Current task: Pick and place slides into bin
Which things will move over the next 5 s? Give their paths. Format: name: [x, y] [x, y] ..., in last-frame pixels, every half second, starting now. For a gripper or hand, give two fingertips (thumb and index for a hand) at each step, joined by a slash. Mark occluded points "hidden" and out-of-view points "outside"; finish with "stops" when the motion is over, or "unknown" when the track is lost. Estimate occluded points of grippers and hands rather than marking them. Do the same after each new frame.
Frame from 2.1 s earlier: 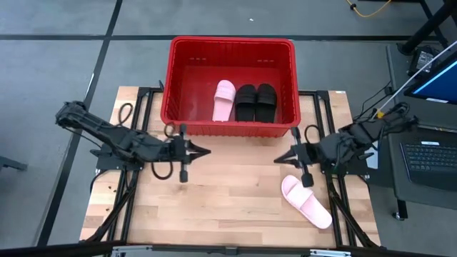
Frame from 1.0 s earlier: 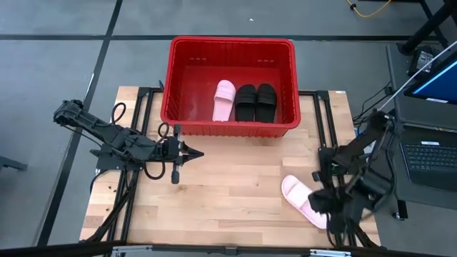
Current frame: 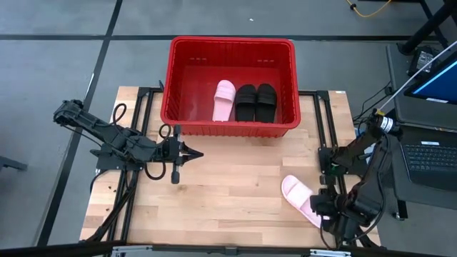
pink slide sandal: [306, 202] [306, 202] [306, 202] [306, 202] [306, 201] [305, 200] [299, 196] [292, 188] [280, 172] [268, 142] [245, 115]
robot's left gripper: [203, 154]/[203, 154] [203, 155]/[203, 155] [203, 155]/[203, 155] [203, 155]/[203, 155] [203, 155]/[203, 155] [203, 155]/[203, 155] [203, 155]/[203, 155] [203, 153]/[203, 153] [203, 149]/[203, 149] [203, 140]/[203, 140] [194, 123]/[195, 123]
robot's right gripper: [317, 205]/[316, 199] [313, 204]/[312, 195] [307, 202]/[306, 194] [307, 202]/[305, 194] [303, 202]/[302, 198] [304, 197]/[304, 197] [299, 193]/[299, 193] [295, 179]/[295, 178] [284, 162]/[284, 161] [275, 136]/[275, 136] [243, 106]/[244, 105]

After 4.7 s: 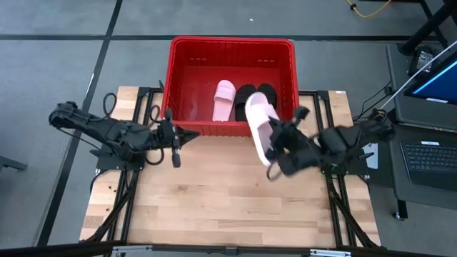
pink slide sandal: [264, 128] [233, 106] [225, 91] [213, 81] [207, 77] [206, 81] [204, 87] [204, 90] [204, 92] stops
human hand: outside outside outside outside [217, 248]/[225, 241] [215, 246]/[223, 240] [212, 243]/[220, 237] [211, 241]/[219, 234] [211, 238]/[220, 231] stops
robot's left gripper: [200, 133]/[200, 134] [190, 119]/[190, 119] [190, 111]/[190, 111] [189, 103]/[189, 103] stops
robot's right gripper: [269, 119]/[269, 119] [236, 94]/[236, 94] [233, 73]/[233, 72] [216, 66]/[216, 65] [206, 65]/[206, 65] [206, 71]/[207, 70] [203, 77]/[204, 77] [205, 81]/[205, 81] stops

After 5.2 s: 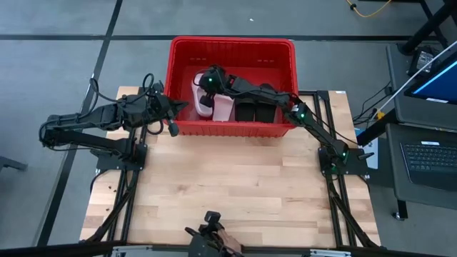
human hand: [210, 236]/[220, 229] [209, 236]/[220, 228] [207, 237]/[220, 229] [205, 237]/[220, 229] [204, 238]/[221, 228] [204, 238]/[221, 228] [214, 246]/[230, 238] [231, 256]/[245, 250] outside outside outside
robot's right gripper: [205, 85]/[205, 84] [205, 86]/[205, 84] [203, 89]/[204, 88] [203, 93]/[205, 88] [203, 93]/[206, 87] [202, 88]/[205, 82] [208, 83]/[210, 77] [217, 75]/[217, 74] [221, 77]/[221, 77] [223, 83]/[223, 83] [248, 100]/[248, 99]

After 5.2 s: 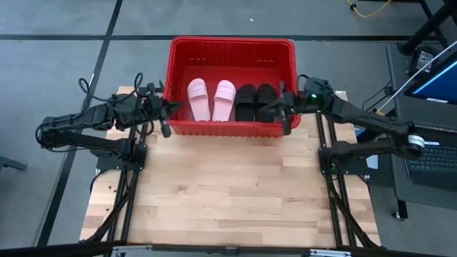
robot's left gripper: [184, 103]/[184, 103] [170, 111]/[170, 111] [170, 123]/[170, 123] [178, 135]/[178, 135] [177, 134]/[178, 134] stops
robot's right gripper: [259, 110]/[259, 109] [271, 119]/[271, 119] [270, 129]/[270, 129] [270, 134]/[270, 134] [271, 141]/[271, 140] [271, 141]/[271, 141] [272, 142]/[271, 142] [288, 145]/[288, 144] [296, 160]/[296, 160] [295, 162]/[295, 162] [300, 173]/[299, 172]

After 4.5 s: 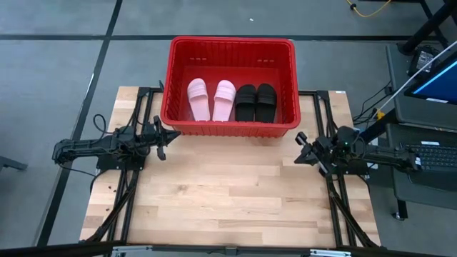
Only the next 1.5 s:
robot's right gripper: [295, 162]/[295, 162] [300, 173]/[299, 172] stops

